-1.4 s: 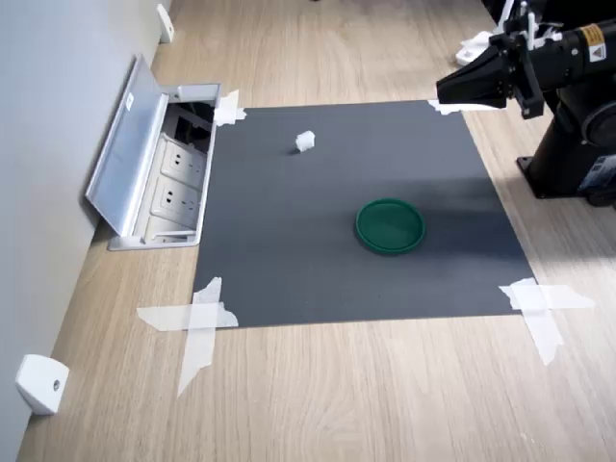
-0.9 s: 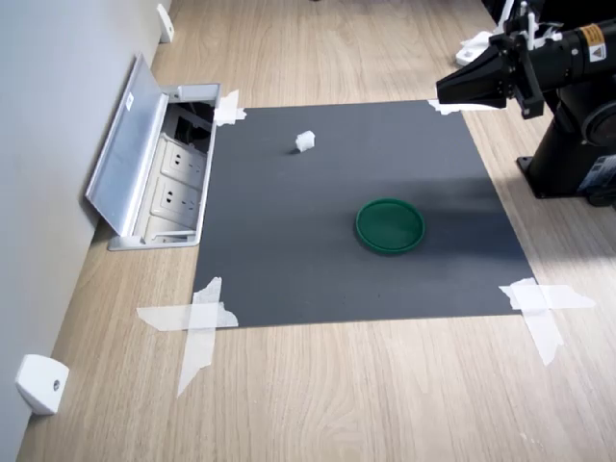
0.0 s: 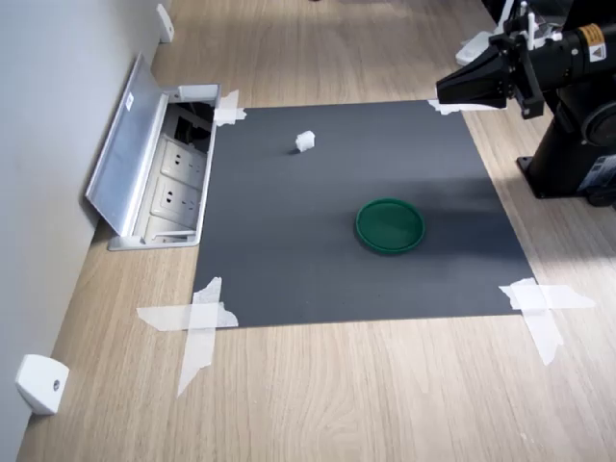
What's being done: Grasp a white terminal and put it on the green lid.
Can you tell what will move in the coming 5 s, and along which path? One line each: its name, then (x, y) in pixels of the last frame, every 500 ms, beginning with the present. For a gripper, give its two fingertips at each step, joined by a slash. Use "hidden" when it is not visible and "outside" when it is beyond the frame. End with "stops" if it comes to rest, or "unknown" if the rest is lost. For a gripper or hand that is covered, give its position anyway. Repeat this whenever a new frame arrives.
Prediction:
white terminal: (305, 142) (305, 142) (305, 142) (305, 142) (305, 142) (305, 142) (305, 142) (305, 142) (311, 144) (356, 181) (389, 209)
black robot gripper: (439, 99)/(437, 88) (439, 90)/(435, 78) (439, 80)/(433, 68) (396, 91)/(386, 75) (352, 103)/(339, 81) (333, 123)/(318, 102) (319, 145)/(303, 125) (311, 151)/(303, 138) (314, 150)/(307, 141) (360, 188)/(350, 180) (388, 209)/(376, 202)

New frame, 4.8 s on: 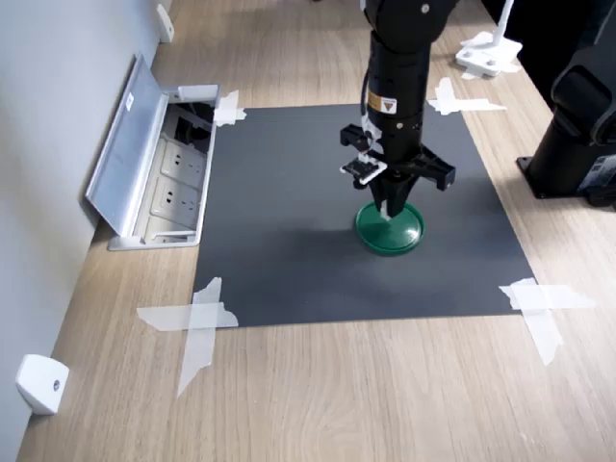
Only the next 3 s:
black robot gripper: (395, 216)/(382, 209) (378, 200)/(366, 193) (362, 184)/(350, 177) (344, 137)/(334, 129) (332, 34)/(322, 24) outside (436, 81)/(435, 69)

